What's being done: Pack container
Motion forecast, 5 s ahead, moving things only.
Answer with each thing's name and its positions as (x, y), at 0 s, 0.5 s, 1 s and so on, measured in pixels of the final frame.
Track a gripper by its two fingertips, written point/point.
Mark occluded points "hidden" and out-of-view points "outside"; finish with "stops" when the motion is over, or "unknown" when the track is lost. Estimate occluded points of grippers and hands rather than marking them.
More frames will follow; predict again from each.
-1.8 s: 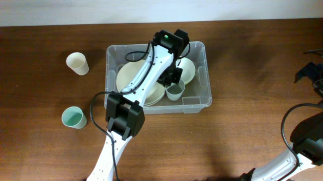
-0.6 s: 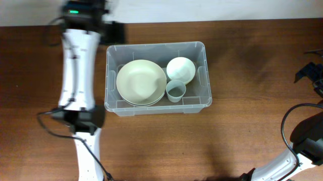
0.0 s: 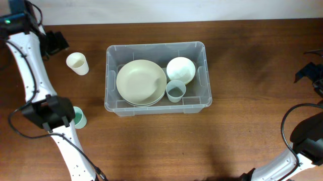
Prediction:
cream cup: (78, 64) (78, 64) (74, 57) (71, 50) (135, 65) (184, 79) (176, 79) (176, 89) stops
robot's left gripper: (44, 61)/(67, 49) (57, 68)/(77, 57) (69, 67)/(71, 66) (64, 54)/(64, 54) (146, 36)/(146, 36) (175, 78)/(175, 78) (168, 77)/(168, 77) (161, 75)/(175, 79) (122, 62)/(148, 63) (40, 103)/(67, 81) (56, 129)/(73, 106)

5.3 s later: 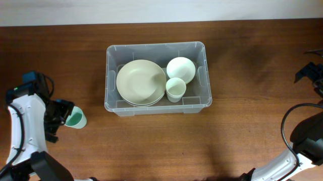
green cup: (74, 118) (73, 118) (71, 118) (75, 101) (122, 60) (174, 77) (175, 82) (176, 86) stops
robot's left gripper: (57, 140)/(69, 115) (60, 143)/(71, 119) (67, 132)/(68, 130) (60, 114)/(60, 114) (142, 61)/(142, 61) (165, 77)/(165, 77) (157, 77)/(172, 79) (138, 72)/(162, 73) (133, 73)/(158, 75) (120, 63)/(144, 70) (95, 69)/(122, 73)

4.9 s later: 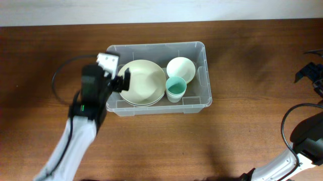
robot's left gripper: (100, 64)/(126, 70) (82, 96)/(111, 97) (81, 109)/(110, 110) (79, 116)/(107, 115) stops
robot's right gripper: (297, 82)/(316, 102) (297, 82)/(316, 102) (297, 82)/(316, 102) (297, 82)/(316, 102) (297, 82)/(316, 102) (297, 82)/(316, 102) (297, 82)/(316, 102) (302, 77)/(321, 98) (268, 67)/(298, 77) (251, 99)/(281, 103) (236, 105)/(264, 104)

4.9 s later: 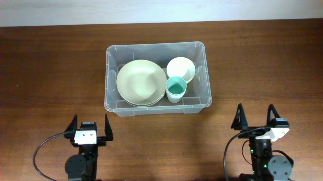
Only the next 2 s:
robot's right gripper: (240, 104)/(268, 104) (229, 109)/(254, 108) stops

